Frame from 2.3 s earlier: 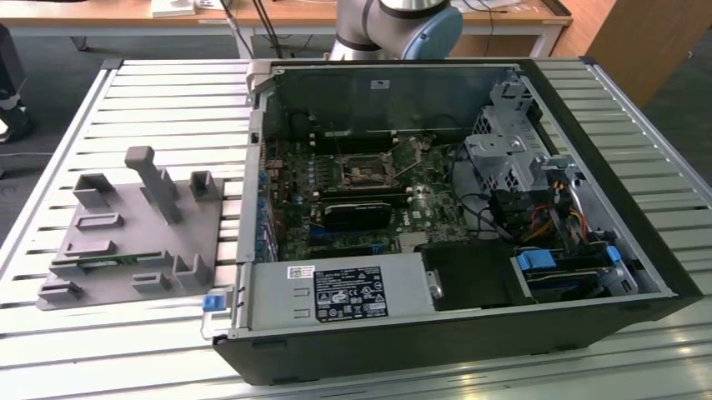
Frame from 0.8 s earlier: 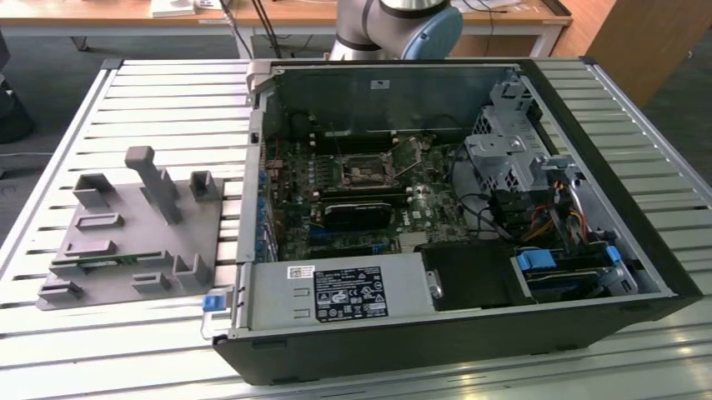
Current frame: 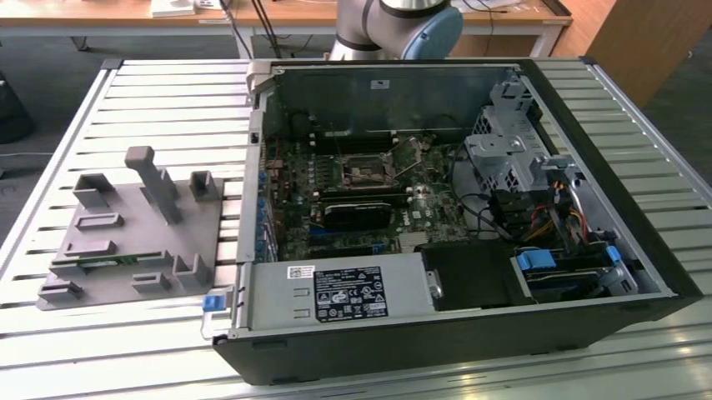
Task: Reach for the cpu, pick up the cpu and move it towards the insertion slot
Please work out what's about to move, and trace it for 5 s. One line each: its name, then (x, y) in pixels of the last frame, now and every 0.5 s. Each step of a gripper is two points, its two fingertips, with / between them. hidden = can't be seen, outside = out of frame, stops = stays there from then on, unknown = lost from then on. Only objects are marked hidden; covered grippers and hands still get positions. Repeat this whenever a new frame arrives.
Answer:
square silver CPU: hidden hidden hidden hidden hidden hidden hidden (4, 72) (12, 72) (21, 72) (28, 72)
gripper: outside outside outside outside outside (3, 75)/outside (19, 74)/outside (35, 74)/outside (47, 74)/outside (55, 74)/(1, 76) (63, 74)/(9, 75)

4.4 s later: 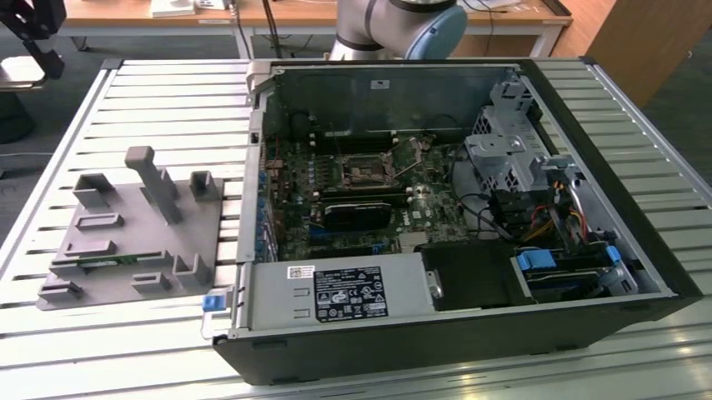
square silver CPU: (19, 72) (27, 72) (35, 72) (43, 72) (53, 72) (63, 72) (73, 72) (82, 72) (89, 72) (96, 72) (103, 71)
gripper: (53, 74)/outside (61, 74)/(7, 75) (70, 73)/(16, 75) (77, 73)/(24, 75) (85, 73)/(31, 75) (94, 73)/(41, 75) (105, 73)/(53, 75) (114, 73)/(62, 74) (122, 73)/(70, 74) (129, 73)/(77, 74) (134, 73)/(83, 74)

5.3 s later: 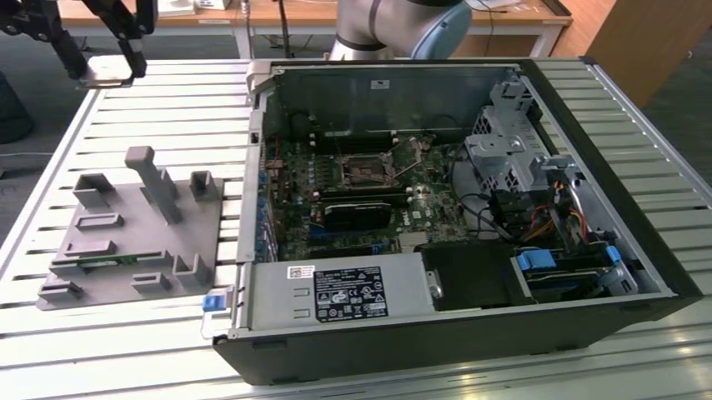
square silver CPU: (107, 71) (114, 71) (121, 71) (127, 70) (134, 70) (146, 70) (158, 70) (170, 70) (181, 70) (194, 69) (207, 69)
gripper: (138, 72)/(86, 74) (143, 72)/(91, 74) (148, 72)/(97, 74) (156, 72)/(105, 73) (164, 72)/(113, 73) (175, 72)/(124, 73) (186, 72)/(136, 73) (198, 72)/(149, 73) (209, 72)/(160, 72) (221, 71)/(172, 72) (234, 71)/(185, 72)

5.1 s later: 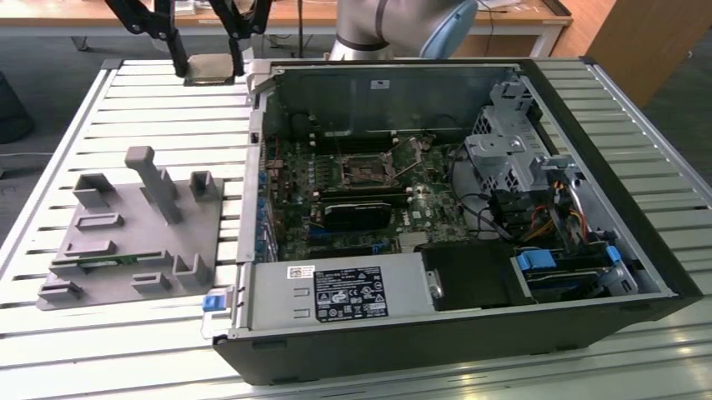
square silver CPU: (209, 69) (223, 69) (243, 69) (265, 68) (284, 66) (296, 60) (305, 54) (311, 49) (327, 49) (345, 50) (362, 51)
gripper: (236, 71)/(188, 72) (249, 71)/(201, 71) (264, 71)/(216, 71) (288, 70)/(241, 71) (306, 69)/(260, 69) (320, 64)/(276, 64) (325, 56)/(282, 56) (333, 50)/(291, 51) (344, 48)/(304, 50) (362, 51)/(323, 53) (380, 52)/(342, 54)

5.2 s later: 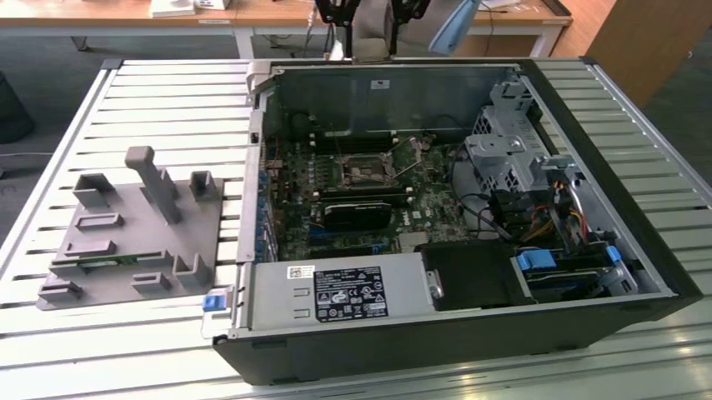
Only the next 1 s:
square silver CPU: (369, 51) (381, 50) (390, 49)
gripper: (386, 52)/(349, 54) (401, 52)/(365, 54) (408, 51)/(372, 53)

